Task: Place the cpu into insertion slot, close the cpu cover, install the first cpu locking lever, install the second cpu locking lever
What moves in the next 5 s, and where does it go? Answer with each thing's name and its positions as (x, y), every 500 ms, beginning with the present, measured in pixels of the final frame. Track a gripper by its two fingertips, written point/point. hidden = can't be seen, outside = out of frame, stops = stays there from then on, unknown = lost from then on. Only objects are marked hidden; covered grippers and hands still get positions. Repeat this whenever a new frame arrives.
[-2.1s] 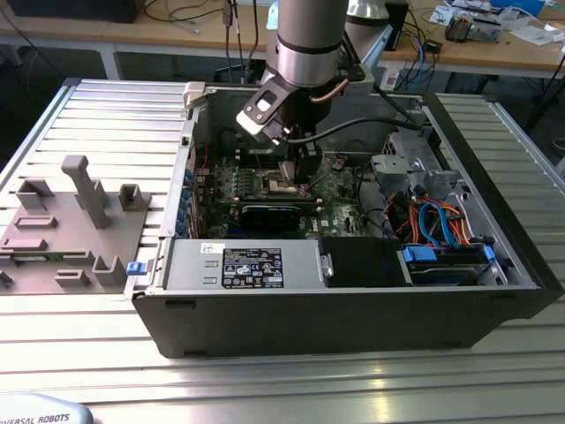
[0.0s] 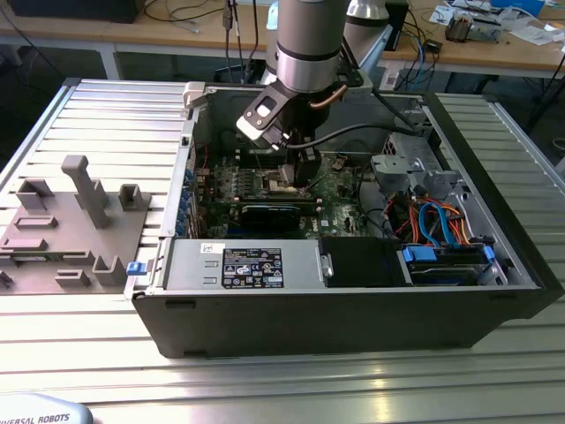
gripper: (299, 184)/(293, 165) (299, 184)/(293, 165) (299, 185)/(293, 166) (299, 185)/(293, 167) (298, 186)/(293, 167) (298, 188)/(293, 169) (297, 196)/(291, 177) stops

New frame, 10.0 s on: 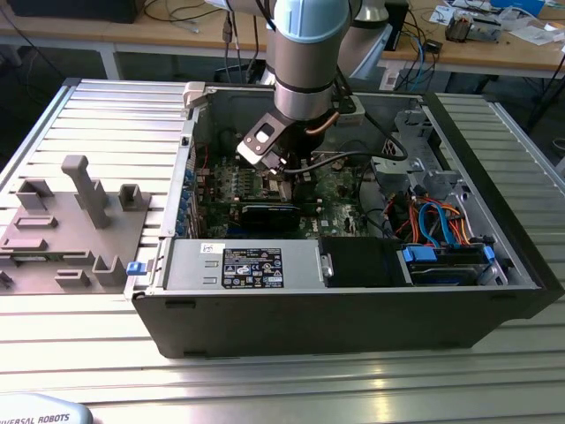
gripper: (296, 202)/(291, 183) (296, 202)/(291, 183) (296, 202)/(291, 183) (296, 202)/(291, 183) (296, 202)/(291, 183) (296, 202)/(291, 184) (296, 201)/(291, 183) (297, 194)/(292, 175) (298, 188)/(293, 170) stops

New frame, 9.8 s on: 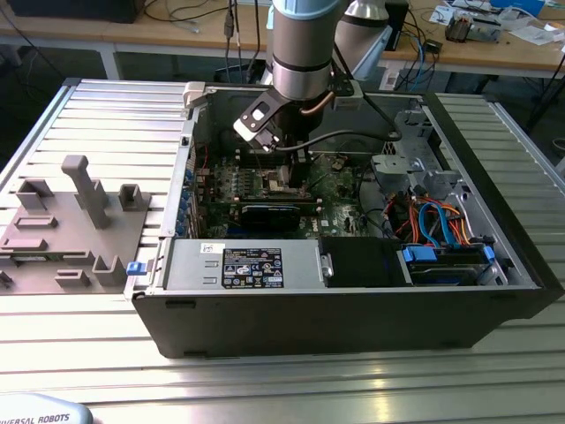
gripper: (294, 184)/(291, 166) (294, 184)/(291, 166) (293, 184)/(290, 166) (291, 184)/(289, 166) (290, 185)/(287, 167) (287, 185)/(285, 168) (286, 185)/(283, 168) (285, 187)/(282, 170) (283, 189)/(281, 172) stops

